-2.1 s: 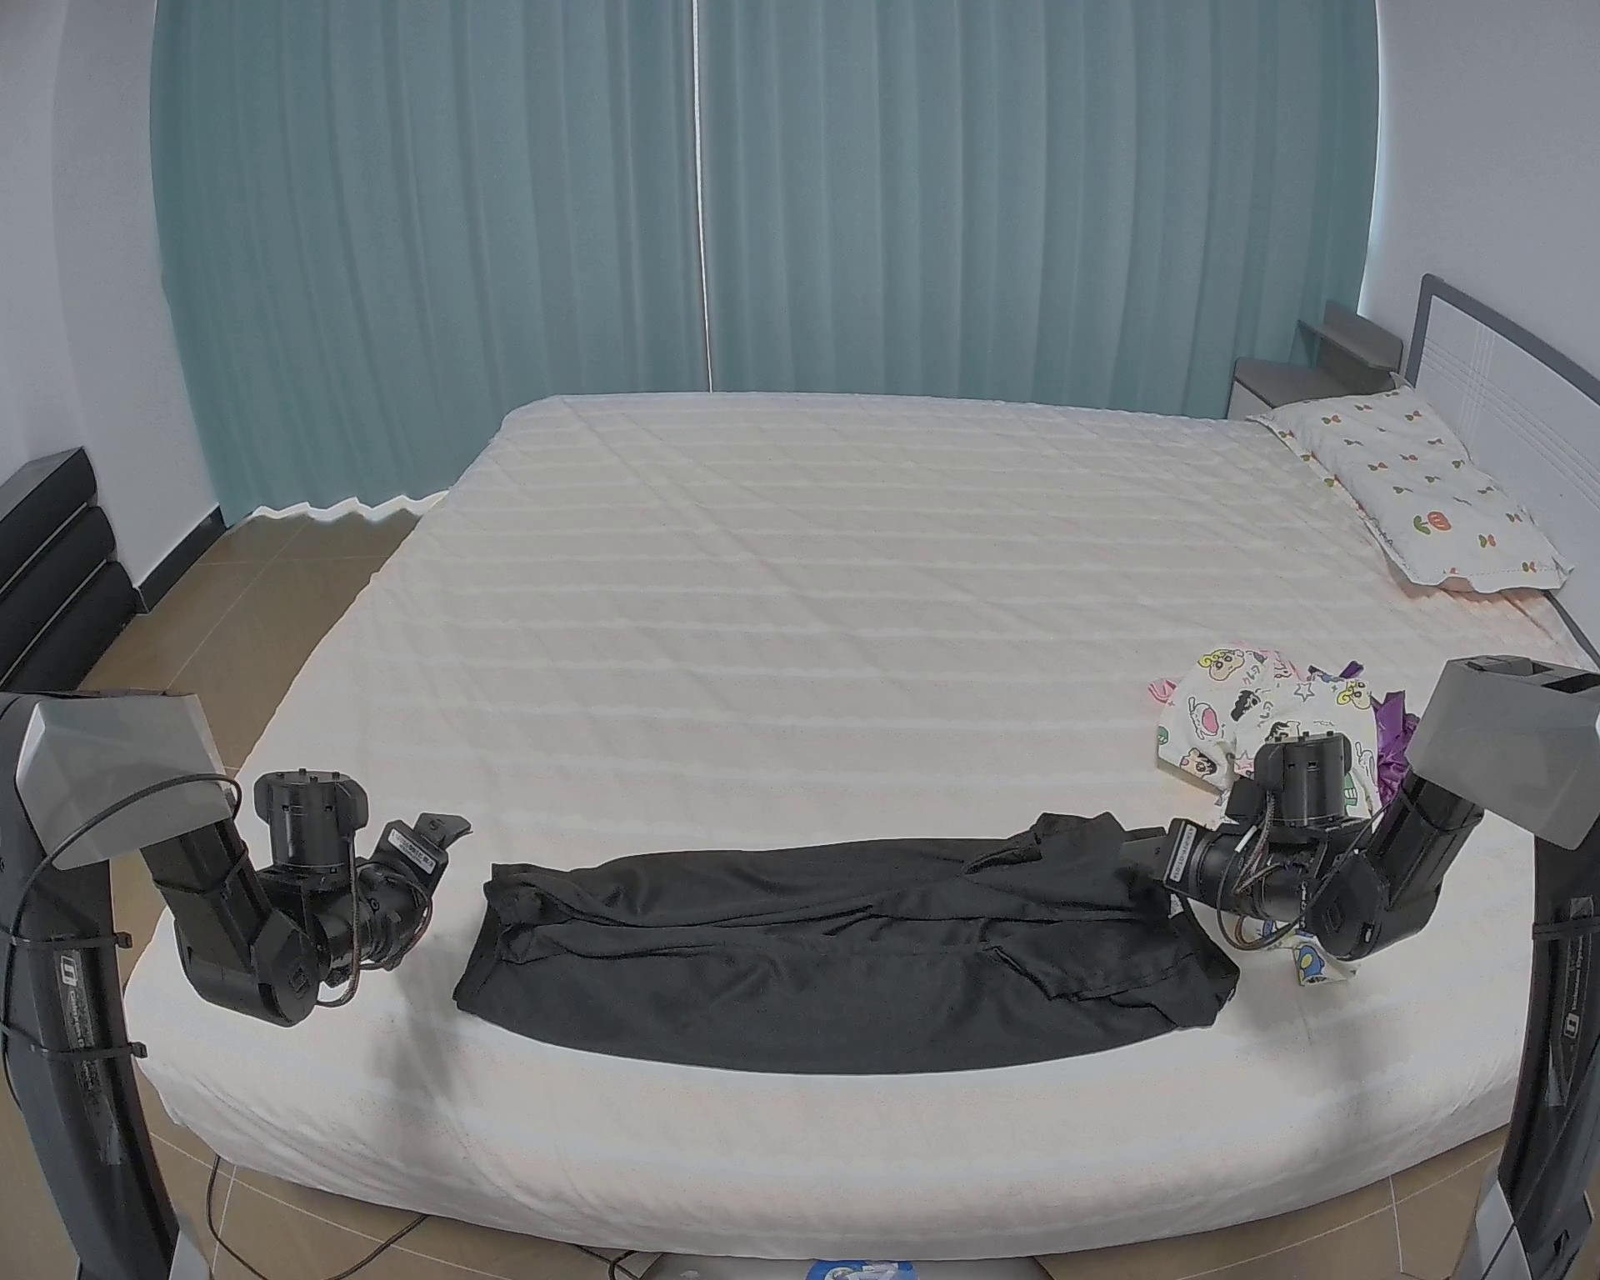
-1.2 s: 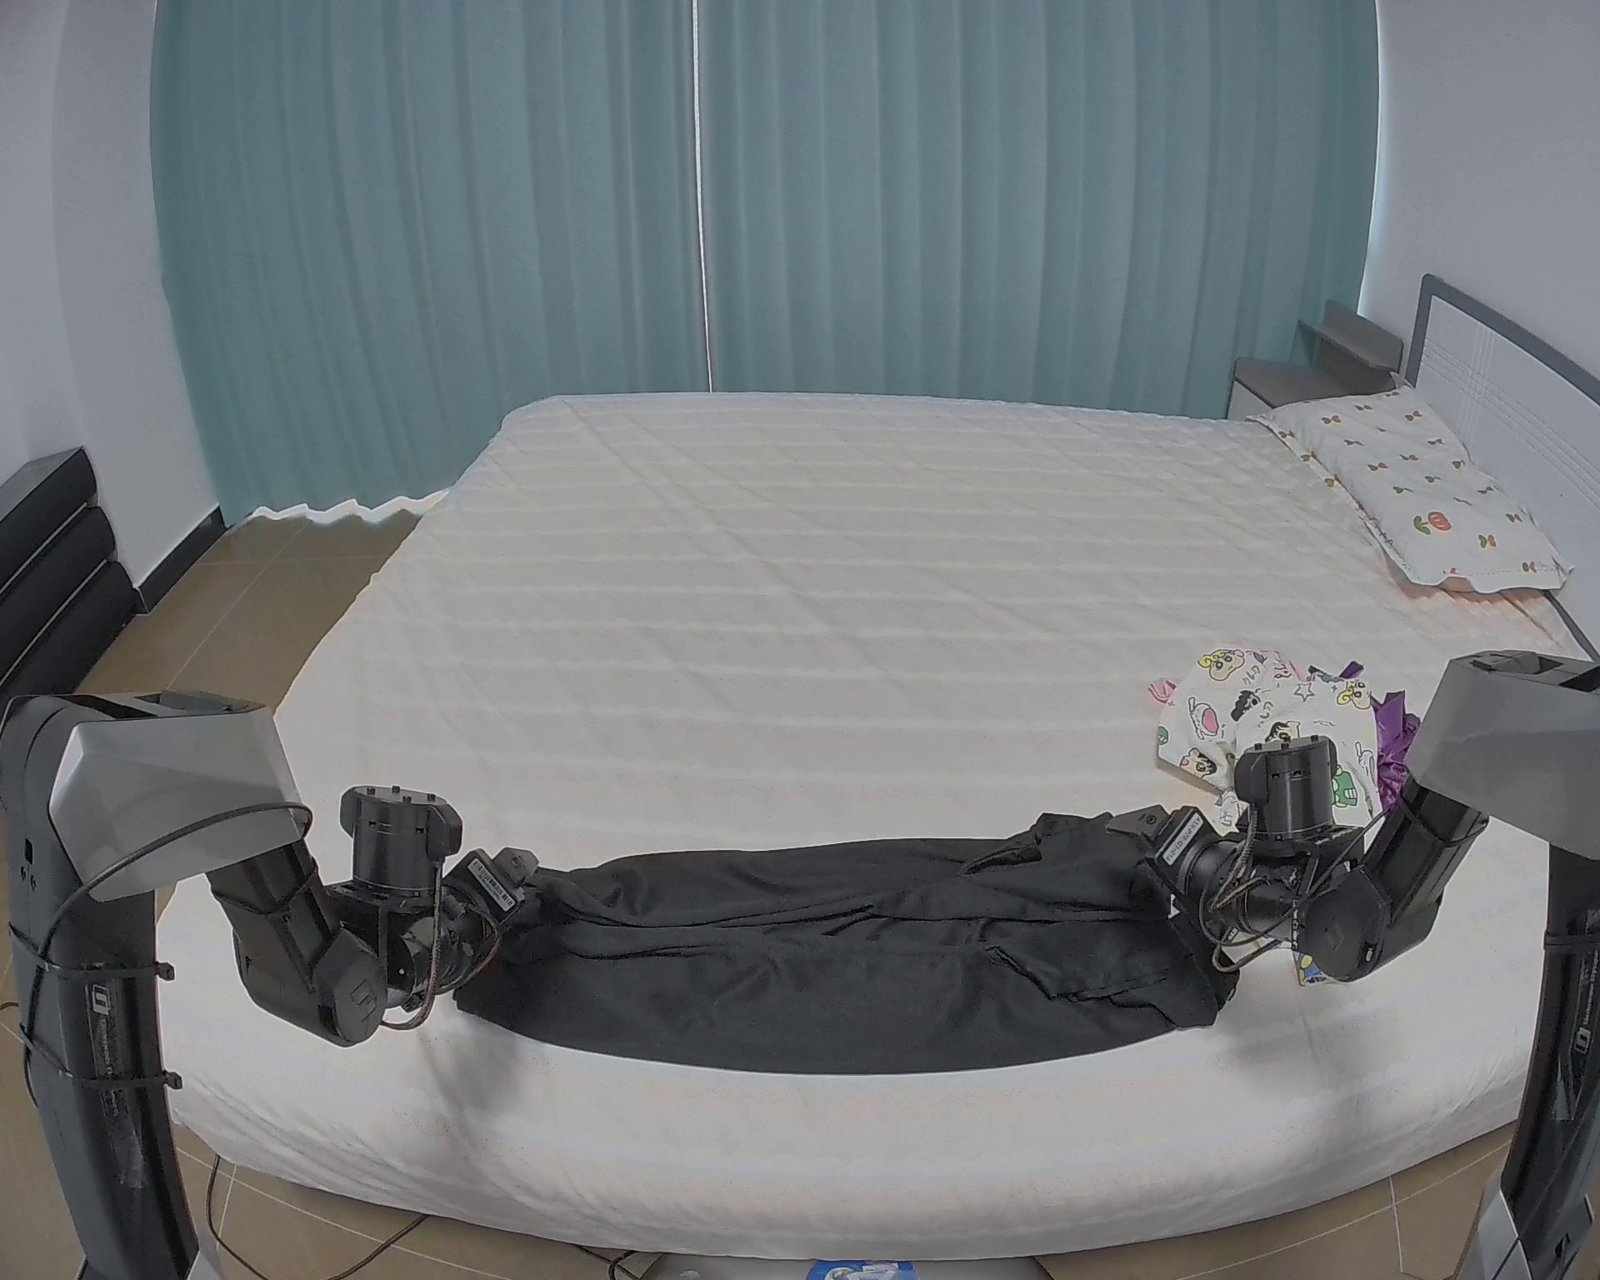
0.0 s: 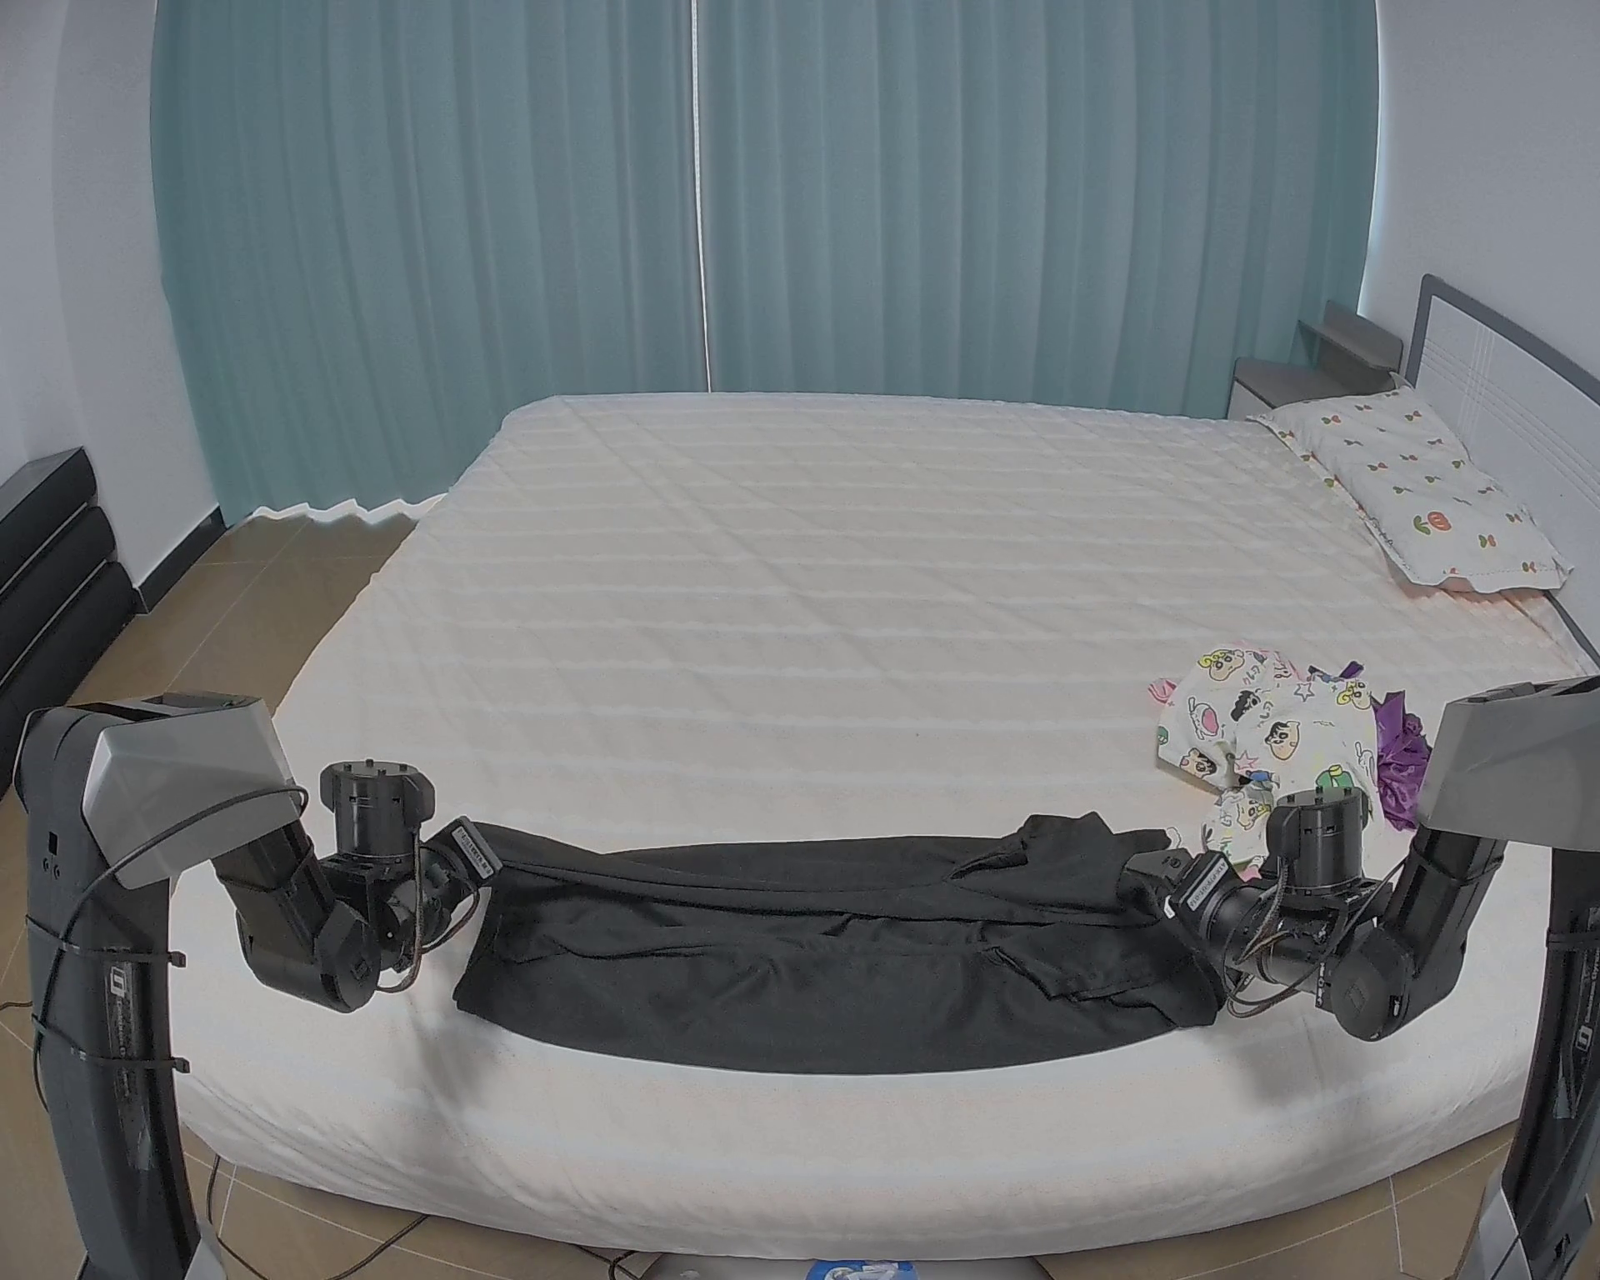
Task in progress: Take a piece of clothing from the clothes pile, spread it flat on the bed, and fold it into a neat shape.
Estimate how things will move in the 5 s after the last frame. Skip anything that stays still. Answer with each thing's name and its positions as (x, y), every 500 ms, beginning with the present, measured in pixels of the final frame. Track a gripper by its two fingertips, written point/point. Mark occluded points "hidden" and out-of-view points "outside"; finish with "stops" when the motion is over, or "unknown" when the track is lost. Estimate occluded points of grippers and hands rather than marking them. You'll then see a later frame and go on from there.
robot's left gripper: (468, 852)/(472, 848) (470, 853)/(474, 850) (470, 842)/(474, 839) (469, 841)/(473, 837) (470, 827)/(475, 824) (454, 752)/(458, 749) (460, 827)/(464, 824) (471, 889)/(476, 886) (474, 911)/(480, 908) (415, 933)/(497, 889) (408, 979)/(483, 927)
robot's right gripper: (1135, 860)/(1190, 934) (1116, 853)/(1169, 931) (1092, 833)/(1143, 922) (1080, 832)/(1133, 914) (1117, 841)/(1119, 846) (1124, 715)/(1126, 720) (1129, 802)/(1132, 806) (1130, 860)/(1133, 864) (1123, 886)/(1131, 893) (1103, 861)/(1170, 925) (1121, 865)/(1182, 933)

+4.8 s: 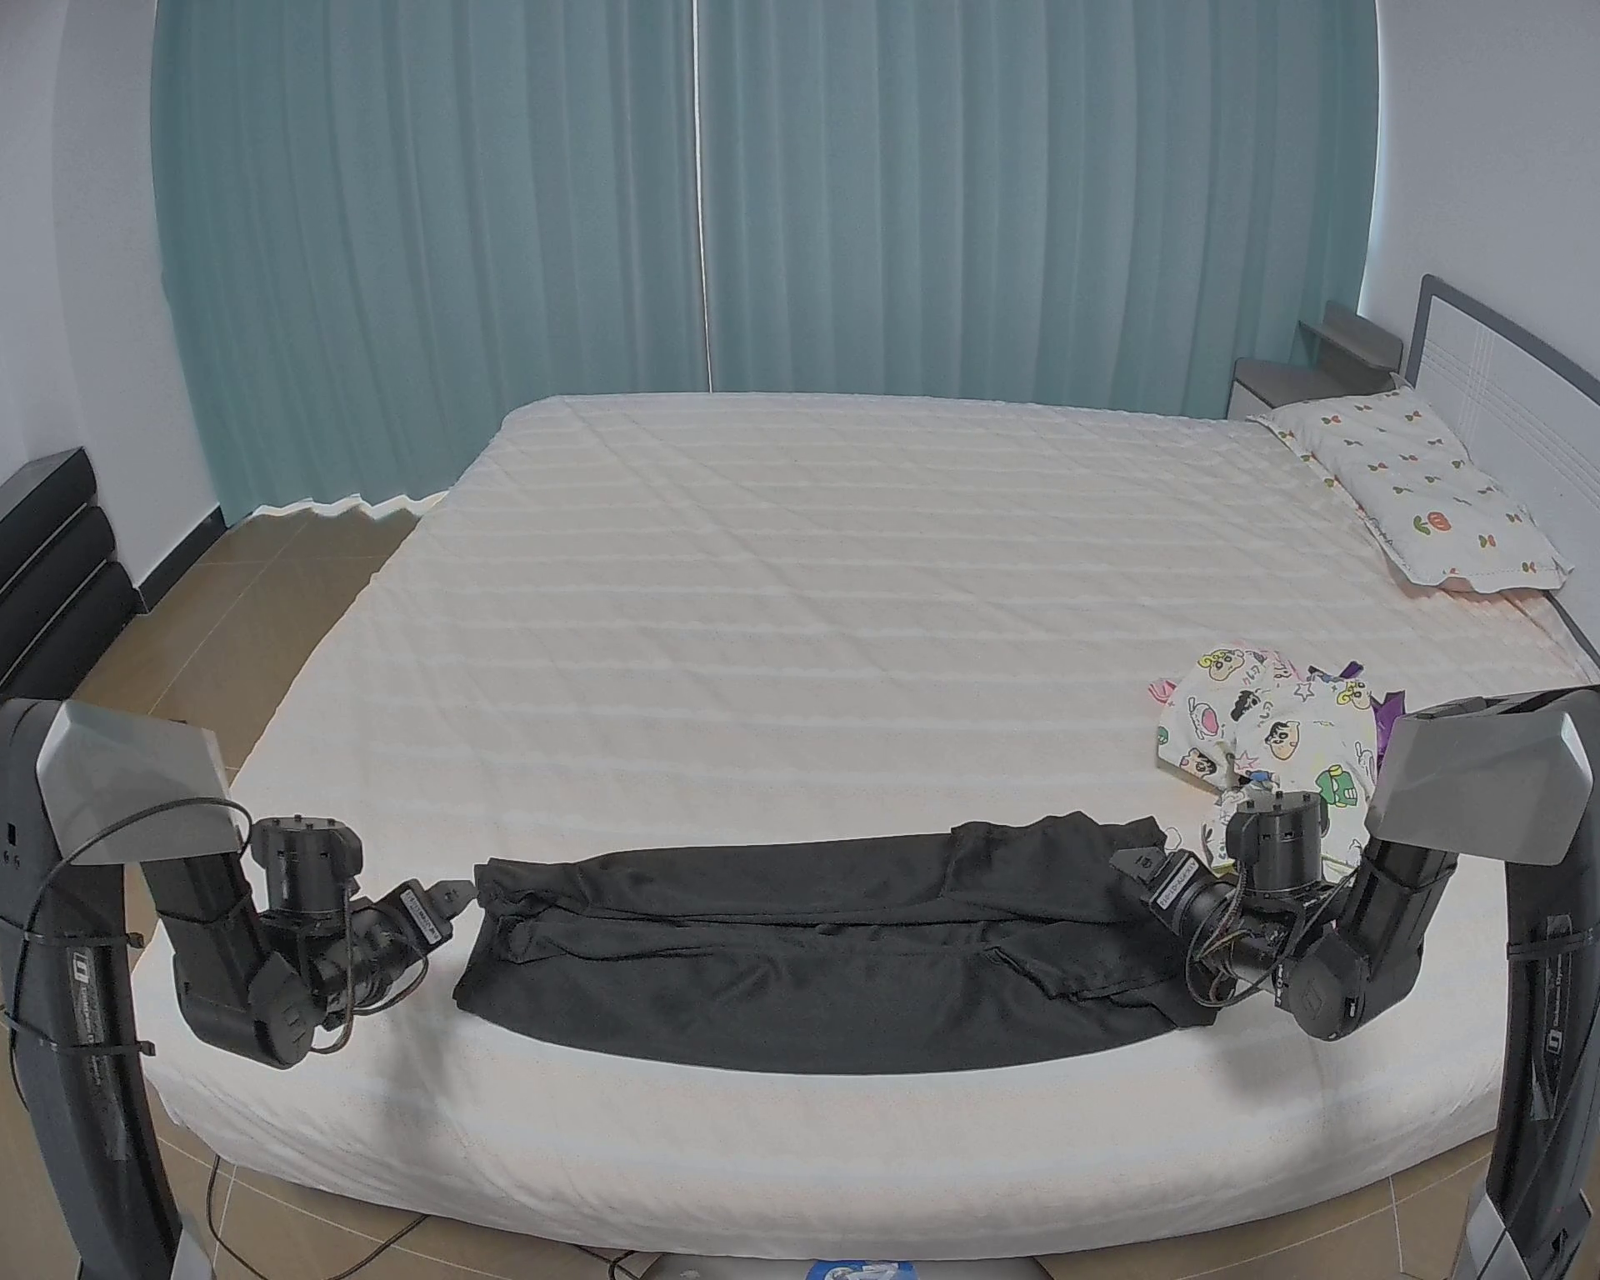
robot's left gripper: (397, 955)/(471, 901) (430, 992)/(509, 944) (439, 1001)/(522, 957) (450, 998)/(519, 962) (462, 1006)/(467, 1005) (446, 1024)/(451, 1022) (370, 1028)/(460, 989) (400, 960)/(484, 899) (466, 983)/(552, 922) (483, 988)/(567, 926) (472, 920)/(543, 845)

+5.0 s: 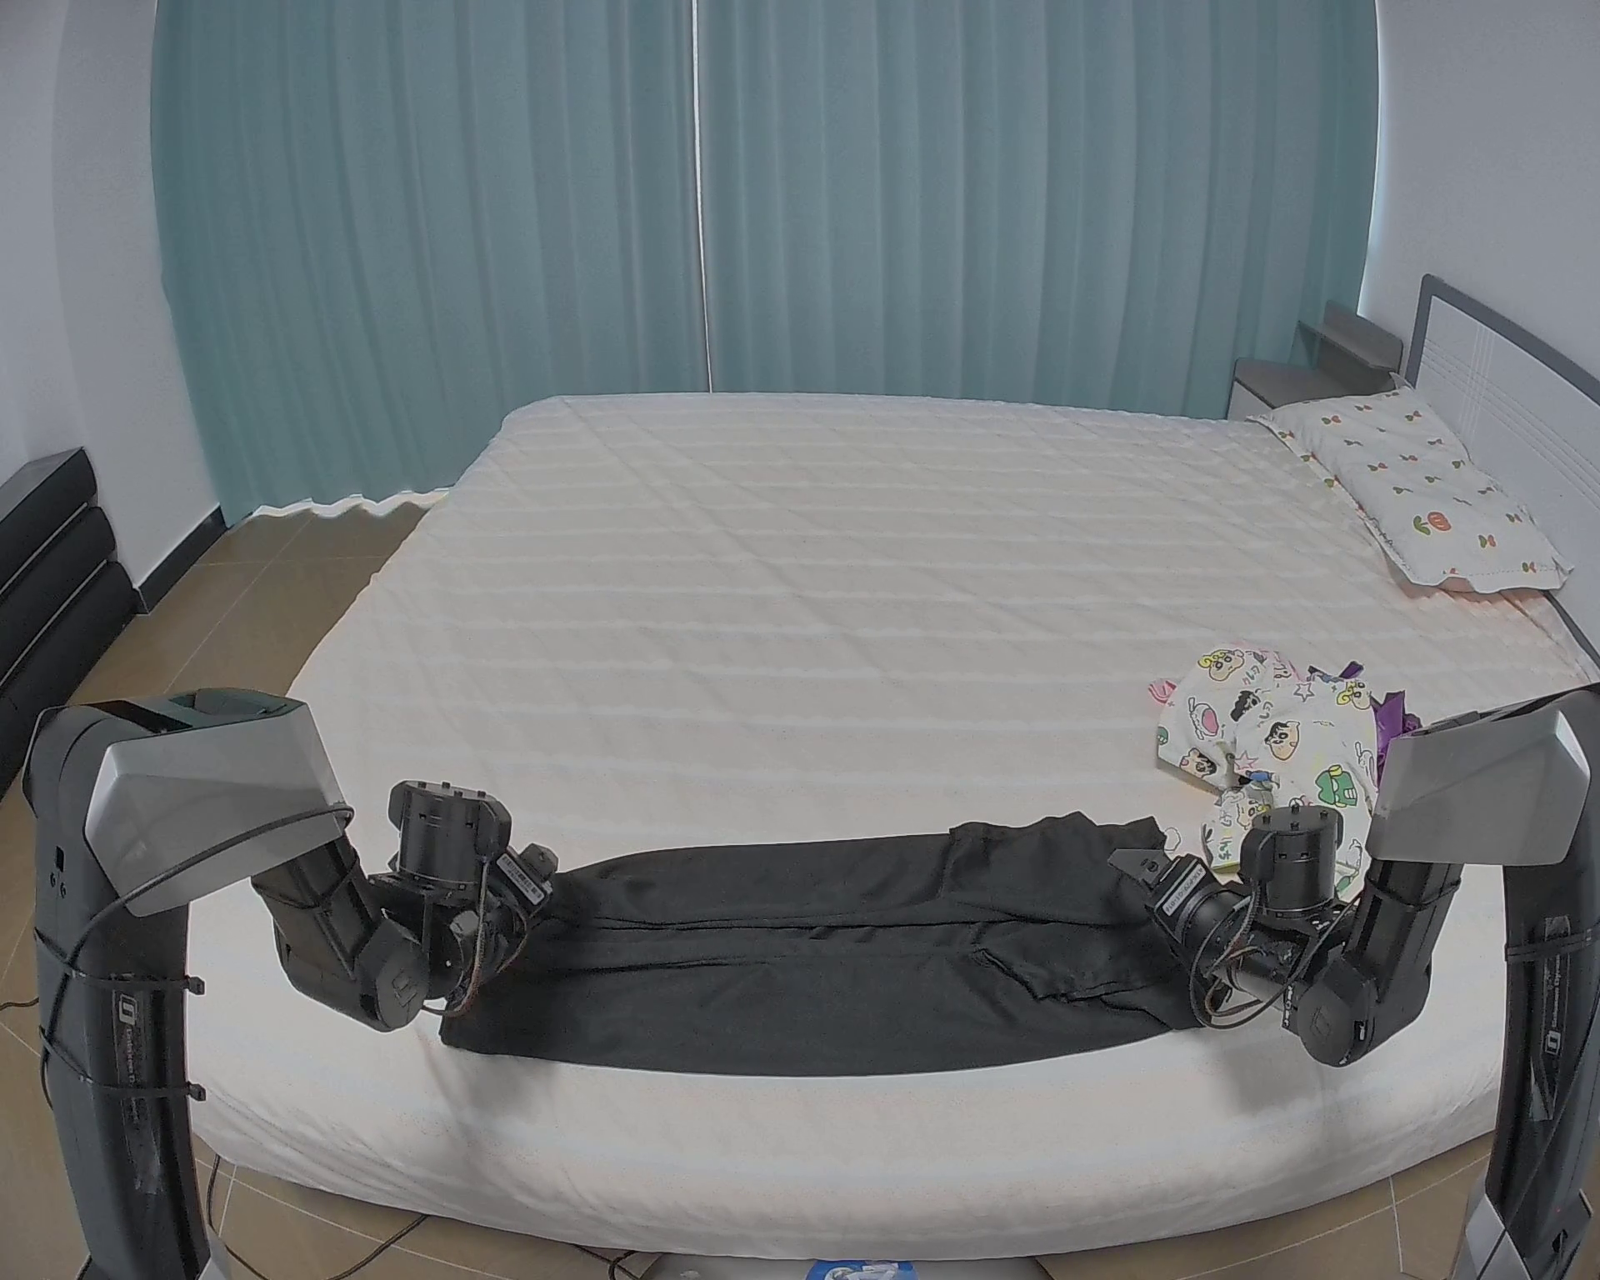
robot's left gripper: (472, 920)/(543, 845) (438, 905)/(500, 823) (482, 898)/(557, 820) (539, 925)/(619, 854) (507, 932)/(587, 868) (458, 930)/(536, 869) (433, 884)/(508, 815) (430, 920)/(524, 893) (457, 918)/(548, 894) (511, 925)/(523, 922) (506, 934)/(515, 932)

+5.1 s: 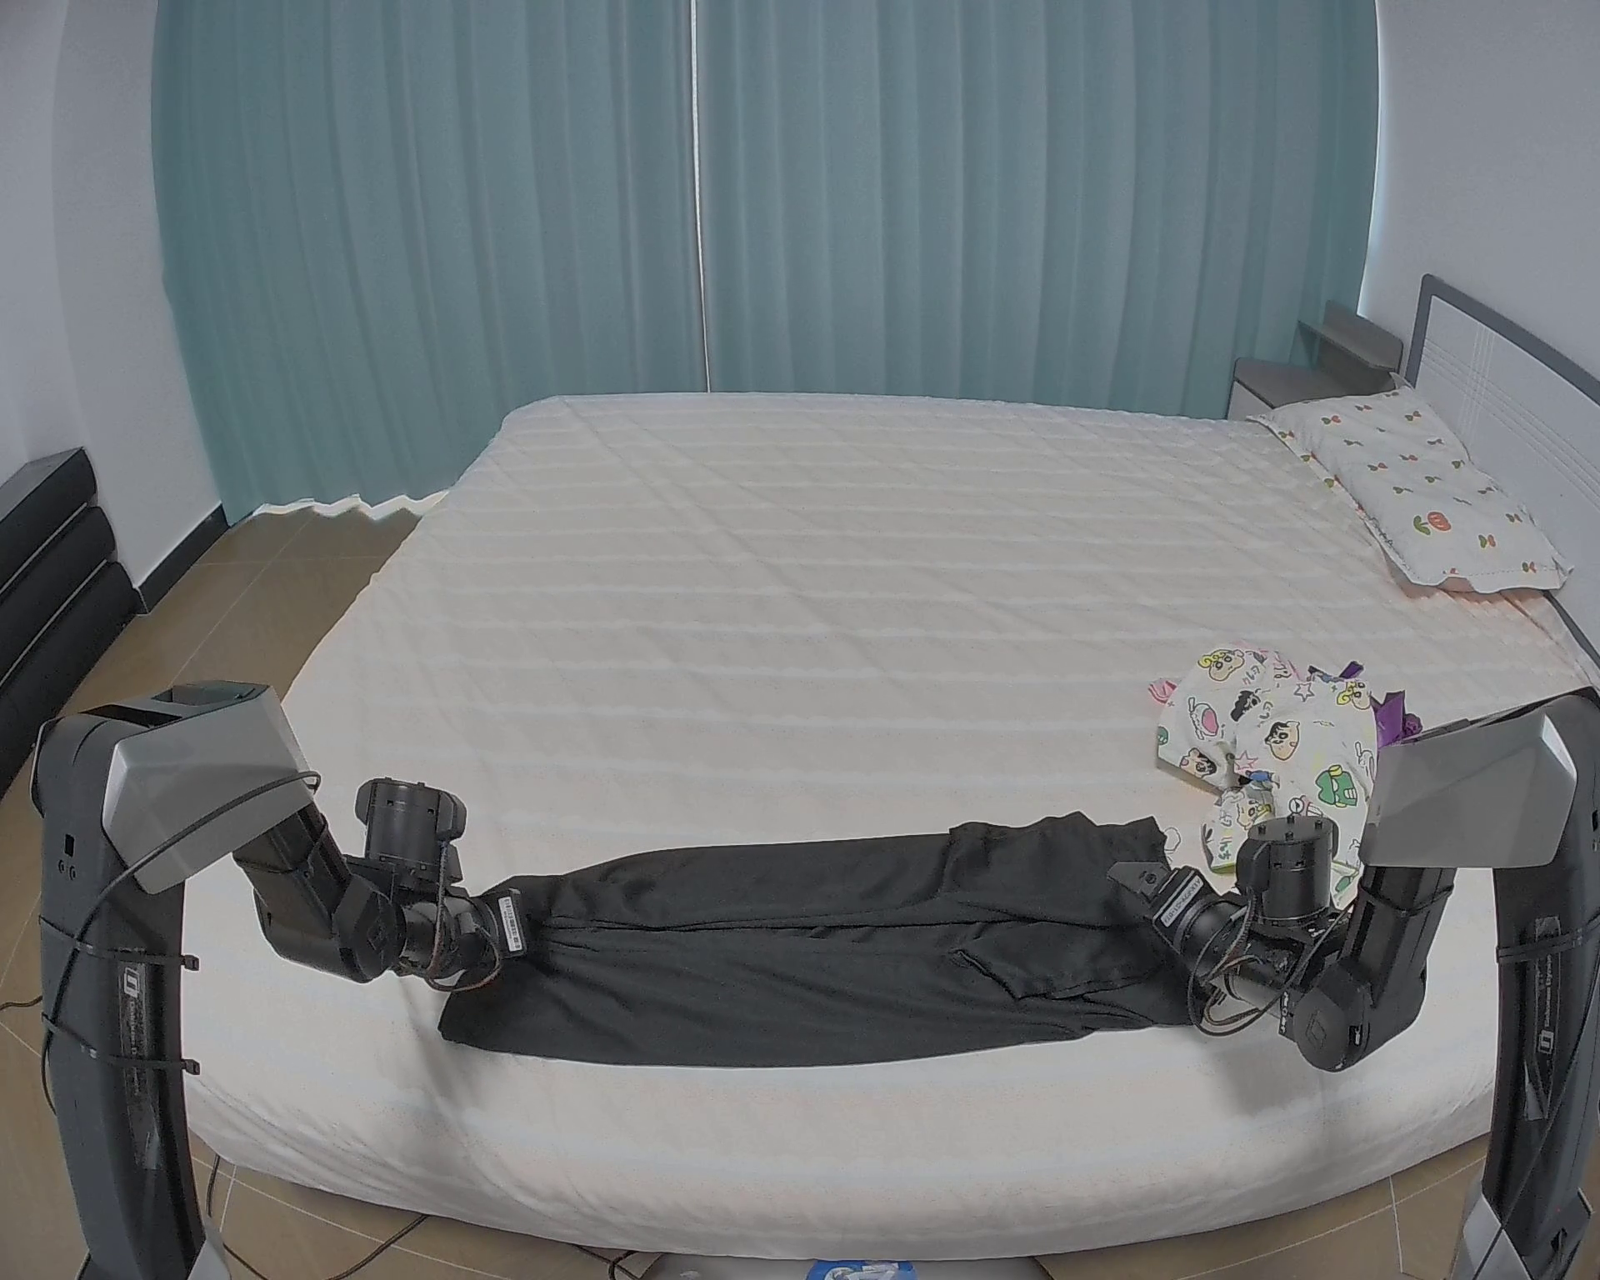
black garment: (843, 950) (843, 920) (839, 907) (835, 902) (826, 900) (779, 901) (732, 902) (705, 909) (688, 918) stops
robot's left gripper: (504, 934)/(512, 932) (497, 914)/(506, 912) (490, 885)/(498, 883) (517, 875)/(526, 872) (542, 860)/(551, 857) (581, 843)/(591, 840) (675, 831)/(685, 827) (749, 821)/(759, 816) (734, 851)/(839, 794) (618, 860)/(712, 792) (543, 884)/(625, 808)

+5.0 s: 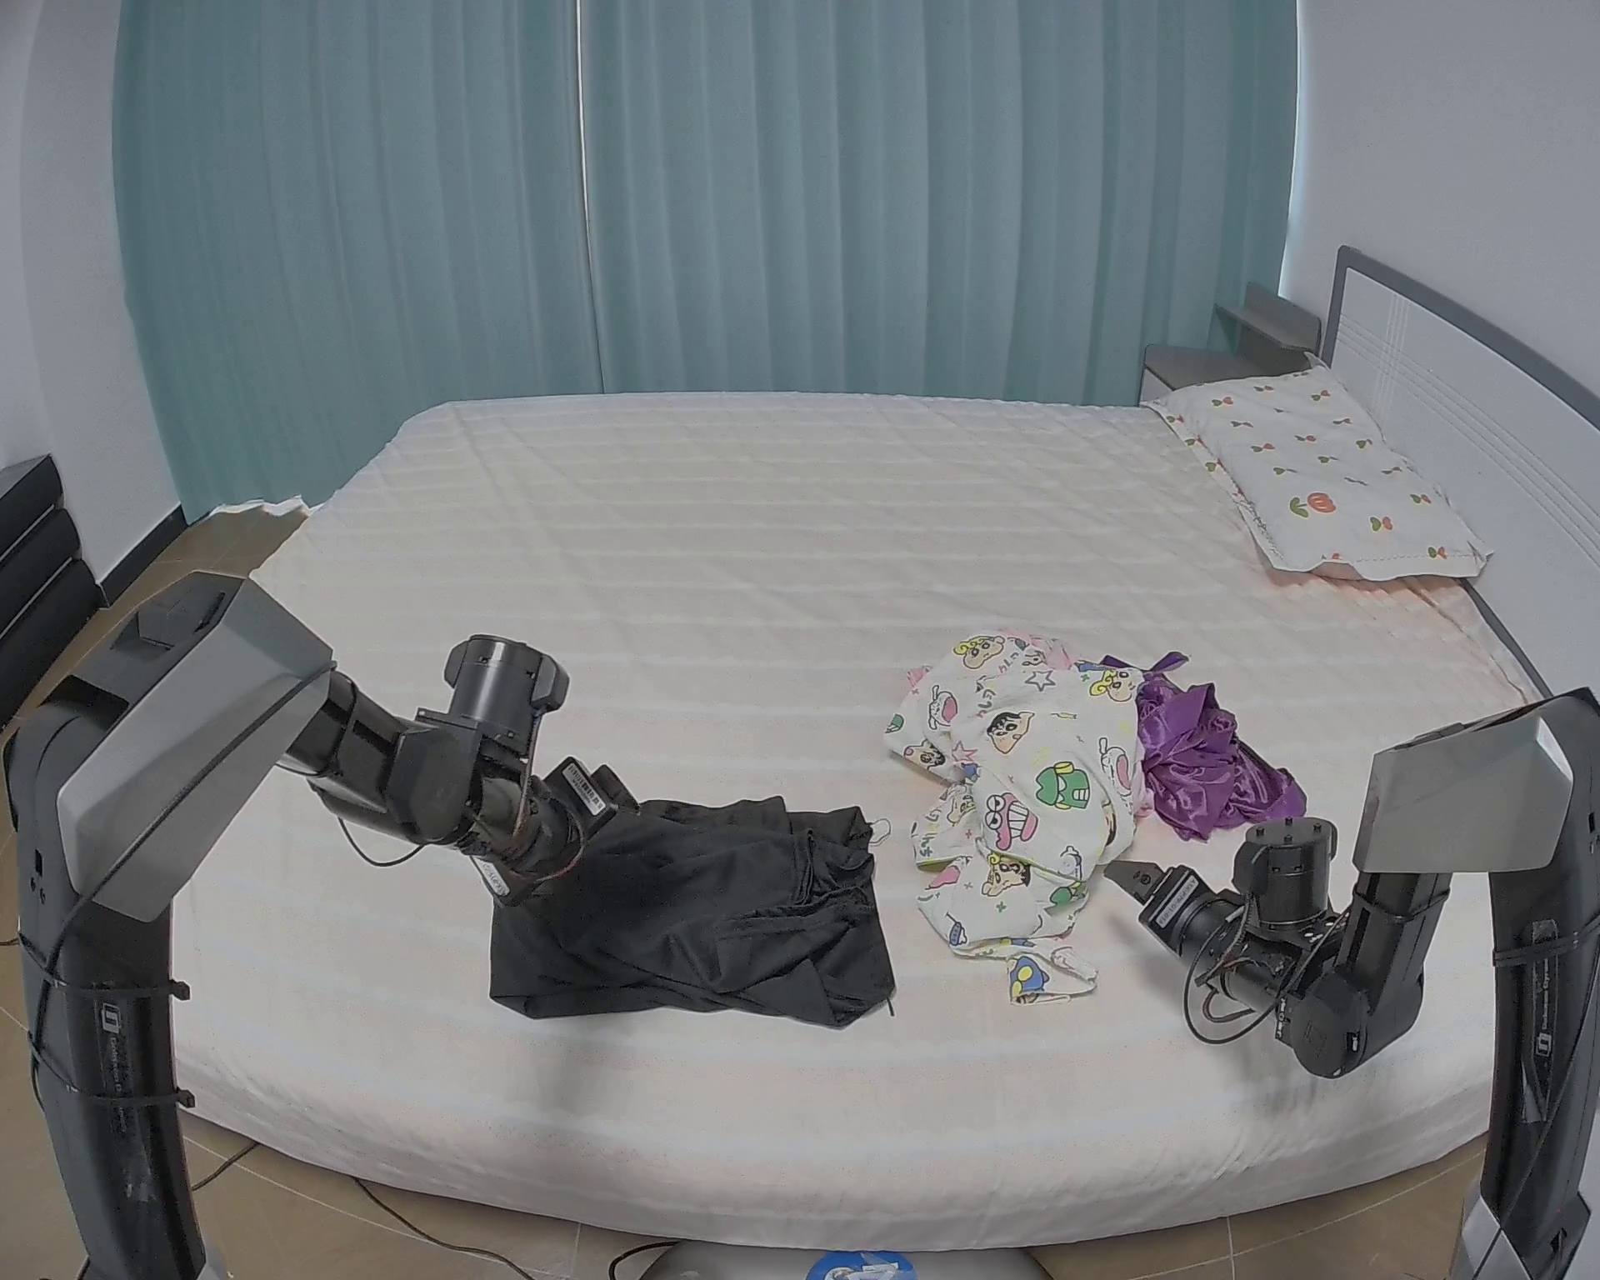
black garment: (695, 918) (780, 918) (867, 920) (887, 924) stops
robot's left gripper: (539, 885)/(619, 808) (478, 886)/(541, 800) (462, 894)/(517, 805) stops
robot's right gripper: (1114, 859)/(1176, 921) (1049, 866)/(1133, 915) (958, 859)/(1066, 883) (942, 904)/(1018, 911) (1043, 929)/(1048, 930) (1090, 955)/(1095, 955) (1075, 955)/(1148, 958) (1008, 823)/(1109, 845) (957, 815)/(1051, 847) (1000, 829)/(1005, 831) (1036, 801)/(1040, 804)

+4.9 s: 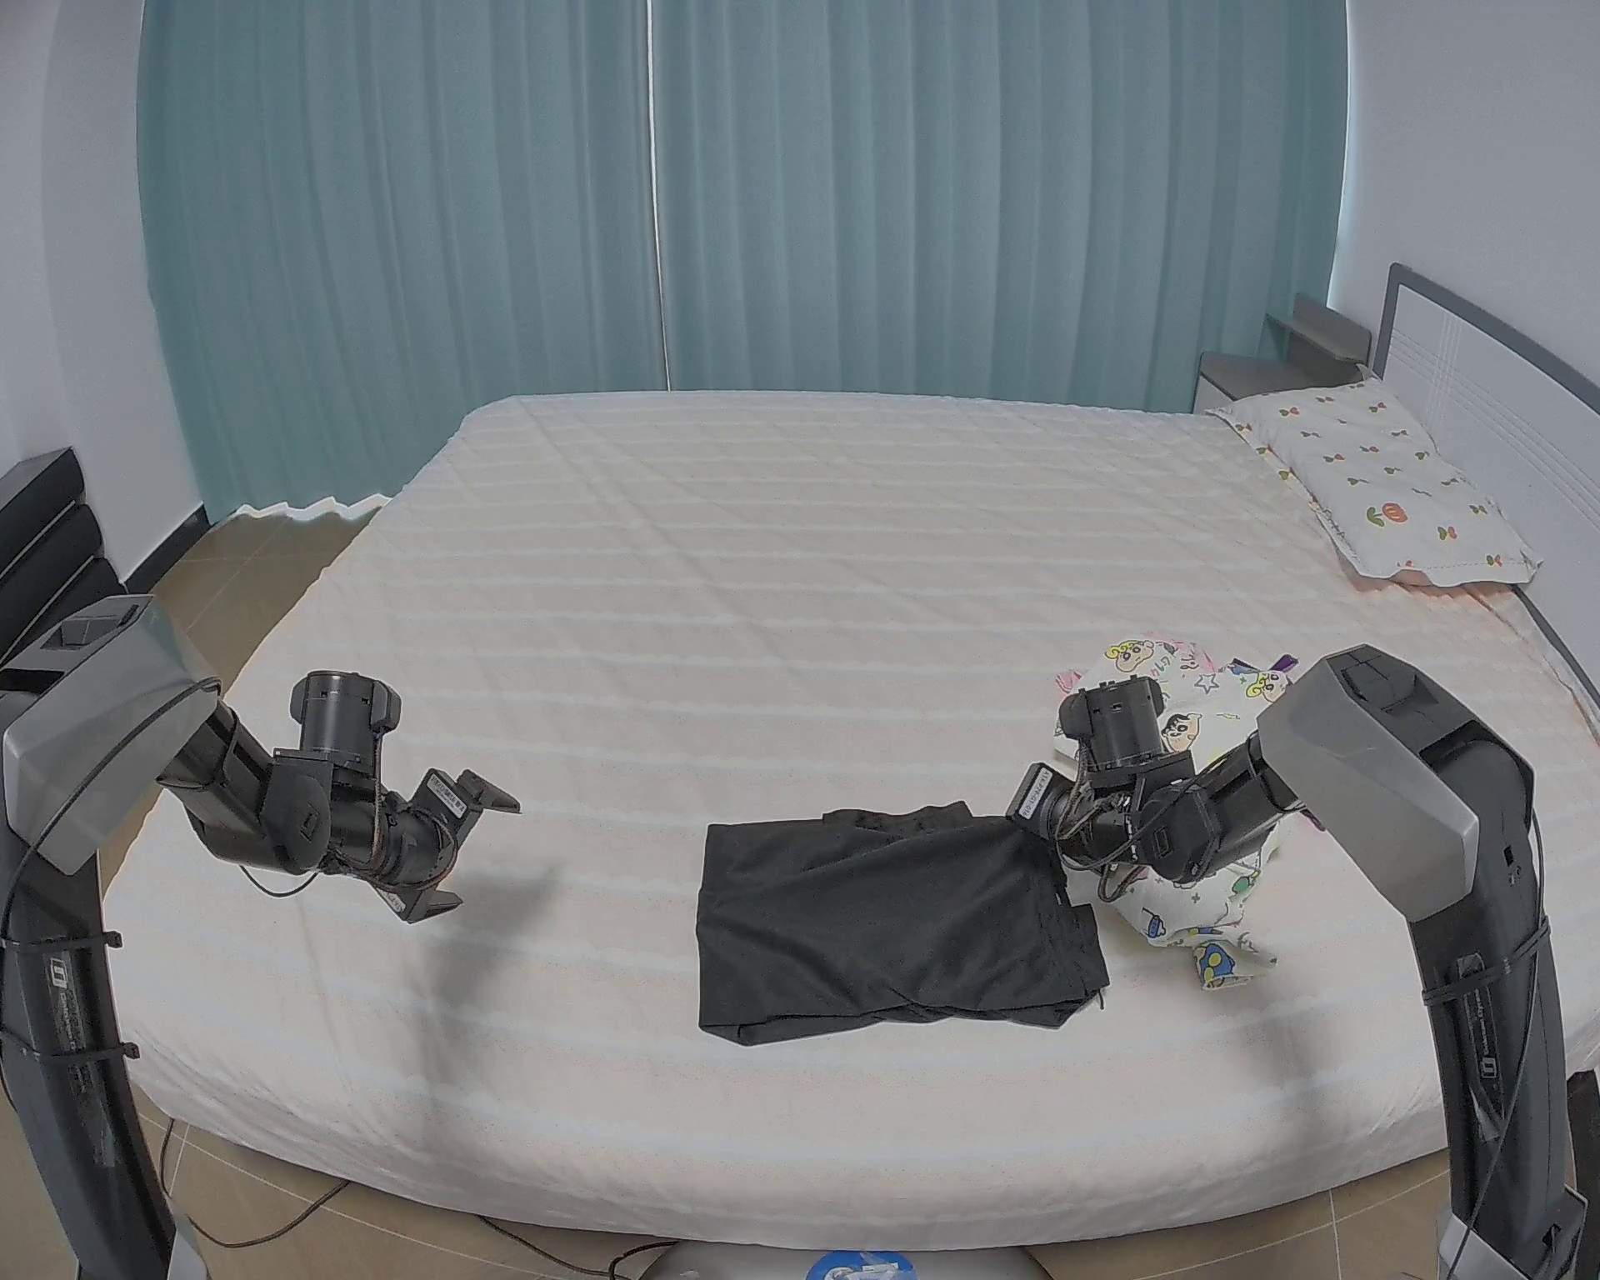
robot's right gripper: (1034, 809)/(1038, 812) (1046, 790)/(1050, 792) (1017, 774)/(1090, 822) (1039, 859)/(1125, 901) (1038, 915)/(1108, 939) (1092, 955)/(1097, 957) (1109, 964)/(1115, 965) (1029, 838)/(1118, 869) (999, 805)/(1075, 839) (1049, 819)/(1053, 822) (1067, 803)/(1071, 806)

